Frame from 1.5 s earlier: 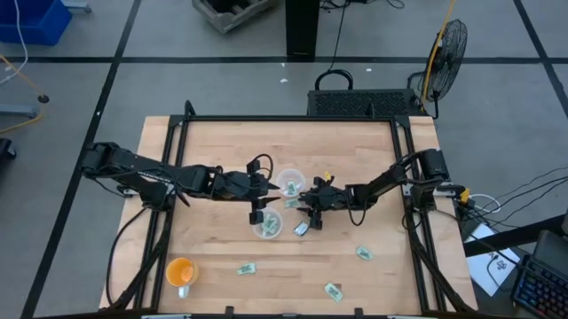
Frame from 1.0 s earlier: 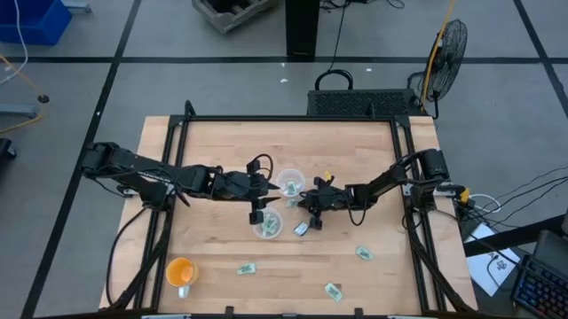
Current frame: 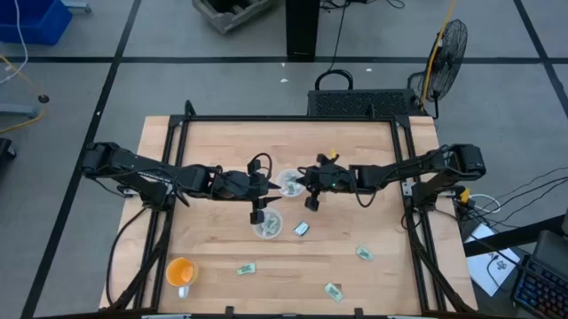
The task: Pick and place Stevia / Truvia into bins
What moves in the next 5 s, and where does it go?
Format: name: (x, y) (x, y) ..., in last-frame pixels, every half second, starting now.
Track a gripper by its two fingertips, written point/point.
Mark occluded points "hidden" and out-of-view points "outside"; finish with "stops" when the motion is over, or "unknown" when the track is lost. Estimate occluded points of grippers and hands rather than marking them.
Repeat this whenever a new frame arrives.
green sweetener packet: (246, 269) (246, 269) (246, 269) (246, 269) (246, 269) (246, 269) (246, 269) (246, 268) (252, 255) (263, 231) (267, 222)
robot's left gripper: (281, 187)/(282, 196) (282, 187)/(283, 196) (282, 187)/(283, 196) (282, 186)/(283, 195) (266, 225)/(264, 234) (241, 258)/(242, 267) (241, 262)/(242, 271) (239, 267)/(239, 272) (242, 260)/(242, 261) (261, 221)/(261, 222) (263, 222)/(263, 223)
robot's right gripper: (296, 181)/(296, 181) (291, 182)/(292, 181) (288, 182)/(289, 177) (292, 214)/(291, 211) (309, 234)/(307, 231) stops

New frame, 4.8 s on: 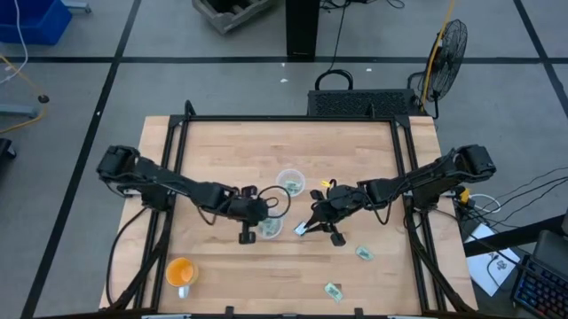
white and dark green packet: (301, 229) (301, 229) (301, 229) (301, 229) (301, 229) (301, 229) (300, 229) (299, 216) (296, 195) (294, 174) (293, 181)
robot's left gripper: (263, 219)/(263, 220) (264, 221)/(263, 223) (273, 217)/(272, 221) (274, 206)/(274, 208) (273, 197)/(273, 199) stops
robot's right gripper: (306, 231)/(304, 228) (306, 232)/(305, 228) (301, 236)/(299, 233) (302, 245)/(300, 242) (298, 242)/(296, 237) (300, 238)/(297, 229) (299, 235)/(297, 227) (299, 230)/(298, 226) (295, 198)/(295, 198) (291, 176)/(291, 176) (288, 182)/(288, 181)

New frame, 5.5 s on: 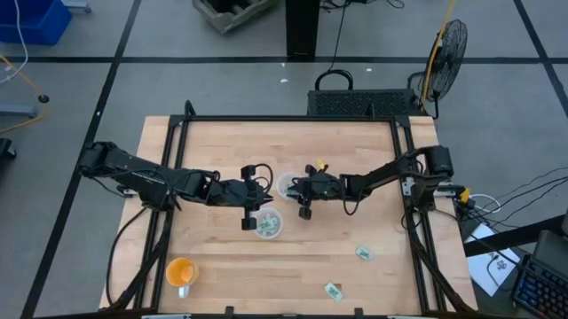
green sweetener packet: (364, 253) (364, 253) (364, 253) (364, 253) (363, 254) (362, 258) (351, 253) (332, 236) (304, 195) (291, 188) (289, 191)
robot's right gripper: (286, 195)/(287, 190) (309, 216)/(308, 210) (358, 246)/(358, 240) (366, 257)/(367, 251) (363, 261)/(364, 254) (366, 256)/(367, 251) (363, 254)/(363, 253) (327, 225)/(327, 225) (304, 182)/(304, 182) (290, 183)/(291, 182) (287, 183)/(289, 178)

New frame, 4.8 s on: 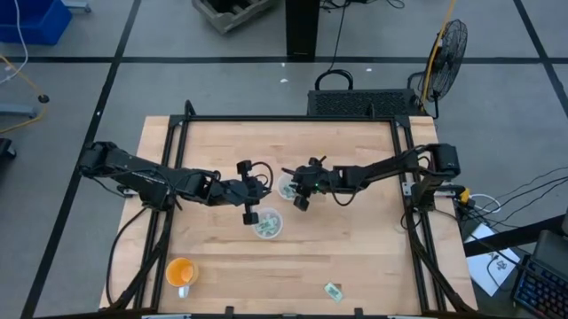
robot's left gripper: (271, 189)/(272, 191) (273, 196)/(273, 198) (296, 237)/(295, 239) (317, 257)/(316, 264) (333, 272)/(331, 279) (333, 276)/(330, 283) (347, 256)/(345, 264) (340, 283)/(336, 290) (343, 263)/(342, 270) (337, 275)/(335, 282) (333, 275)/(331, 283)
robot's right gripper: (289, 185)/(291, 181) (295, 194)/(295, 189) (318, 208)/(317, 202) (321, 212)/(320, 207) (319, 211)/(319, 206) (320, 211)/(319, 205) (320, 211)/(319, 205) (320, 211)/(320, 206) (322, 214)/(321, 209) (321, 222)/(320, 217) (320, 219)/(320, 214)

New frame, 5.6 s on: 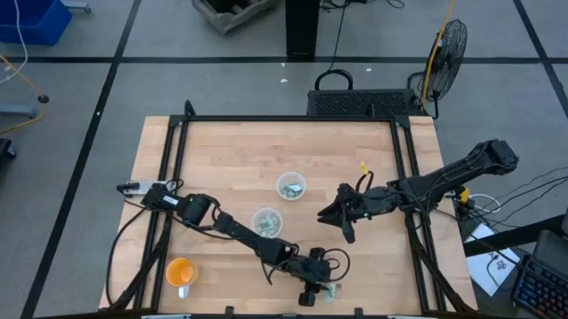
green sweetener packet: (329, 292) (329, 292) (322, 279) (288, 268) hidden (269, 227) stops
robot's left gripper: (329, 283)/(328, 291) (325, 281)/(324, 287) (324, 275)/(324, 275) (289, 258)/(289, 258) (258, 226)/(258, 226) (266, 215)/(266, 216) (268, 217)/(268, 219) (263, 211)/(264, 220) (208, 167)/(207, 178) (184, 168)/(182, 177) (170, 163)/(167, 173)
robot's right gripper: (318, 219)/(319, 215) (320, 228)/(319, 223) (320, 229)/(320, 224) (321, 230)/(321, 225) (322, 230)/(320, 226) (321, 225)/(320, 221) (321, 225)/(320, 221) (321, 225)/(320, 221) (350, 213)/(347, 207) (362, 201)/(359, 196) (361, 201)/(358, 196)

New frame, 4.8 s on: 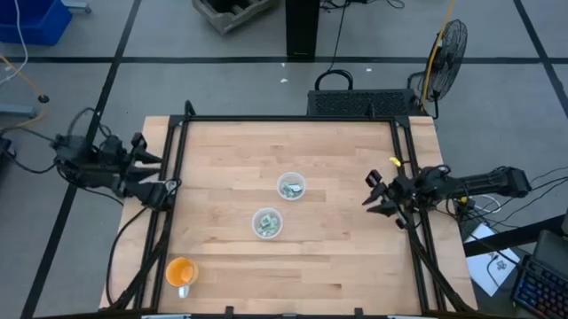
robot's left gripper: (166, 162)/(163, 171) (196, 188)/(192, 198) (215, 203)/(211, 212) (218, 207)/(214, 216) stops
robot's right gripper: (368, 210)/(364, 204) (359, 195)/(357, 190) stops

